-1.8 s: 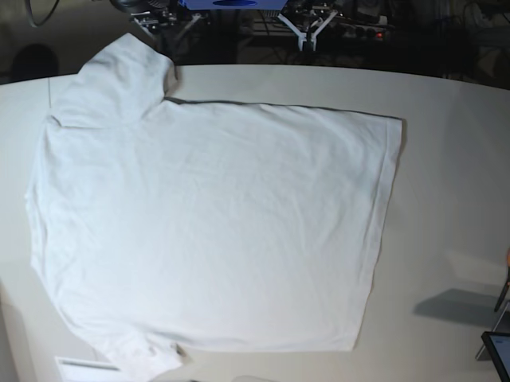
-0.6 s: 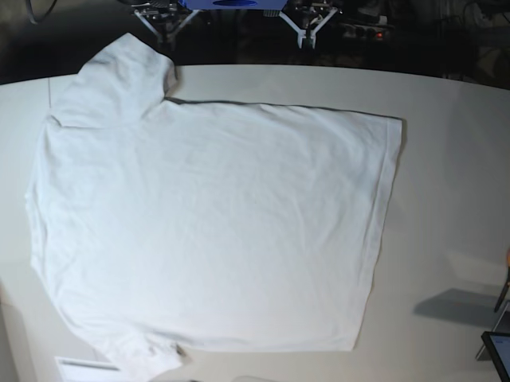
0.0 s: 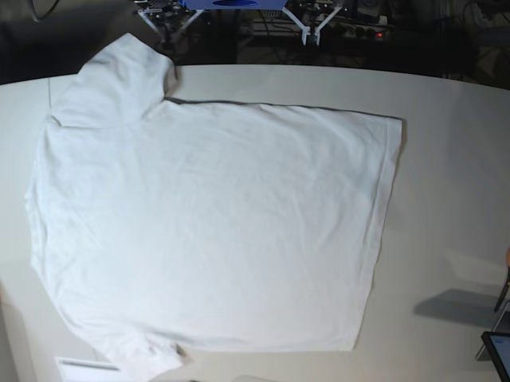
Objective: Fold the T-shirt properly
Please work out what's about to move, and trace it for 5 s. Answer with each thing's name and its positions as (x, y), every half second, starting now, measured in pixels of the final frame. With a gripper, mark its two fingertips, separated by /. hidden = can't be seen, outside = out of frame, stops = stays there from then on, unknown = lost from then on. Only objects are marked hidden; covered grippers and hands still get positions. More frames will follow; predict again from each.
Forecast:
robot's left gripper: (299, 12)/(299, 12) (320, 6)/(320, 6) (341, 13)/(341, 13) (349, 32)/(349, 32) (350, 46)/(350, 46) (398, 82)/(397, 82) (407, 91)/(406, 91) (405, 94)/(405, 94) (405, 94)/(405, 94) (427, 105)/(427, 105) (425, 109)/(425, 109)
robot's right gripper: (182, 20)/(180, 20) (180, 6)/(178, 6) (147, 5)/(147, 5) (99, 22)/(99, 22) (52, 44)/(52, 44) (39, 98)/(37, 97) (78, 110)/(64, 100) (70, 100)/(60, 86) (79, 99)/(68, 85) (93, 95)/(82, 82) (101, 76)/(92, 62)

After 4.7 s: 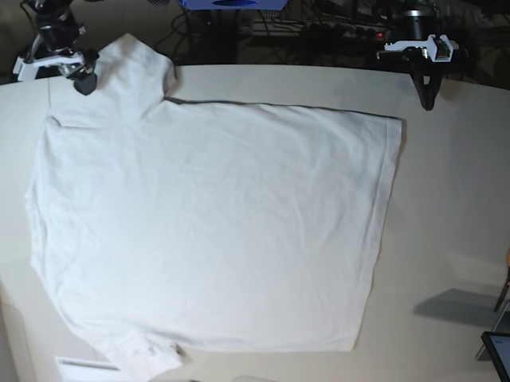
robot's left gripper: (427, 105)/(426, 105) (425, 108)/(425, 108) (425, 108)/(425, 108) (428, 109)/(428, 109) (428, 105)/(428, 105) (428, 110)/(428, 110) (427, 109)/(427, 109) (418, 116)/(418, 116) (420, 100)/(404, 105) (407, 106)/(394, 112) (399, 122)/(386, 129)
robot's right gripper: (94, 90)/(83, 77) (103, 64)/(94, 51) (125, 64)/(115, 51) (134, 53)/(124, 40) (130, 53)/(121, 40) (140, 56)/(130, 46) (133, 61)/(132, 61) (122, 52)/(121, 52) (121, 50)/(121, 49) (118, 56)/(117, 56) (118, 56)/(117, 55)

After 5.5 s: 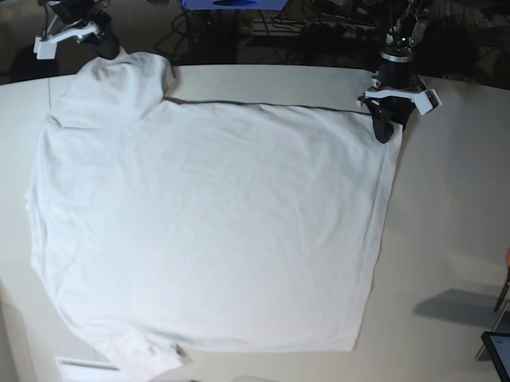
white T-shirt: (202, 218) (202, 218) (209, 216) (211, 218) (212, 225) (212, 233) (211, 249) (209, 254) stops
robot's left gripper: (385, 132)/(374, 137) (373, 131)/(372, 131) (386, 132)/(385, 133) (391, 134)/(390, 135) (397, 146)/(396, 146) (384, 167)/(383, 168) (401, 188)/(401, 189) (392, 198)/(391, 199) (390, 216)/(390, 217) (384, 236)/(383, 237) (382, 234)/(381, 235)
robot's right gripper: (118, 56)/(117, 55) (118, 56)/(118, 55) (103, 71)/(103, 70) (88, 114)/(88, 113) (91, 143)/(91, 142) (87, 175)/(86, 174) (86, 205)/(86, 204) (85, 225)/(85, 224) (86, 227)/(86, 226) (86, 223)/(85, 222) (90, 221)/(89, 220)

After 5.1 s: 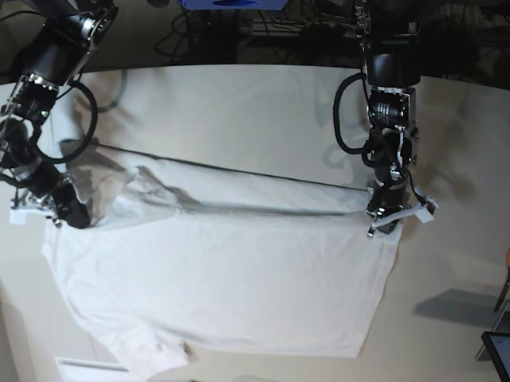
robot's left gripper: (379, 229)/(378, 230) (379, 227)/(375, 236) (384, 232)/(379, 242) (410, 250)/(400, 266) (435, 196)/(419, 208) (427, 198)/(411, 210) (409, 211)/(394, 224) (403, 220)/(389, 233) (378, 228)/(375, 230) (379, 243)/(376, 246) (370, 259)/(367, 262)
robot's right gripper: (89, 226)/(89, 224) (93, 248)/(93, 246) (89, 264)/(89, 247) (88, 243)/(83, 228) (151, 228)/(143, 217) (163, 205)/(154, 194) stops

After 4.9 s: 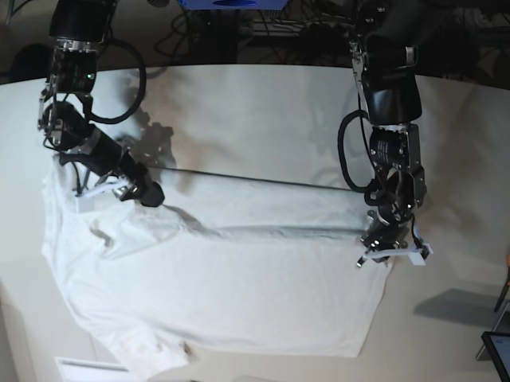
robot's left gripper: (371, 254)/(369, 257) (376, 261)/(373, 263) (425, 252)/(422, 254) (424, 224)/(421, 226) (421, 212)/(419, 214) (422, 212)/(420, 215) (422, 211)/(419, 214) (422, 211)/(419, 213) (420, 211)/(417, 213) (416, 228)/(412, 229) (406, 241)/(405, 241)
robot's right gripper: (164, 201)/(155, 190) (164, 201)/(154, 190) (160, 207)/(150, 196) (144, 209)/(136, 196) (146, 210)/(138, 197) (143, 213)/(142, 211) (143, 236)/(142, 234) (145, 249)/(145, 248) (149, 257)/(148, 254) (121, 280)/(109, 279) (106, 205)/(92, 204)

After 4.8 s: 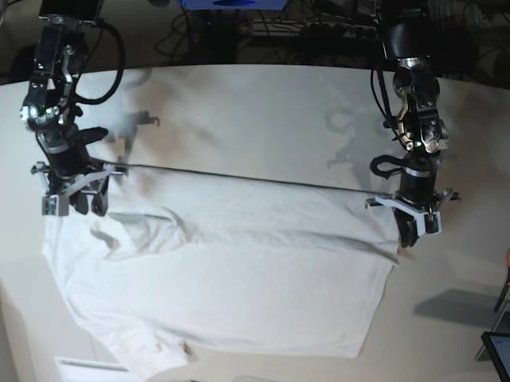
white T-shirt: (208, 259) (208, 259) (208, 259) (211, 253) (214, 247) (218, 227) (222, 204) (225, 189) stops
robot's left gripper: (406, 239)/(402, 239) (404, 245)/(404, 245) (386, 244)/(386, 244) (385, 220)/(385, 220) (387, 193)/(387, 193) (388, 157)/(388, 157) (396, 120)/(396, 120) (396, 108)/(396, 108) (406, 104)/(406, 104) (419, 157)/(419, 157) (456, 209)/(454, 209)
robot's right gripper: (109, 215)/(94, 214) (99, 190)/(99, 190) (100, 193)/(100, 193) (97, 197)/(97, 197) (80, 172)/(80, 172) (76, 151)/(75, 151) (80, 131)/(80, 131) (79, 111)/(78, 111) (79, 111)/(79, 111) (71, 169)/(68, 168) (81, 261)/(67, 260)

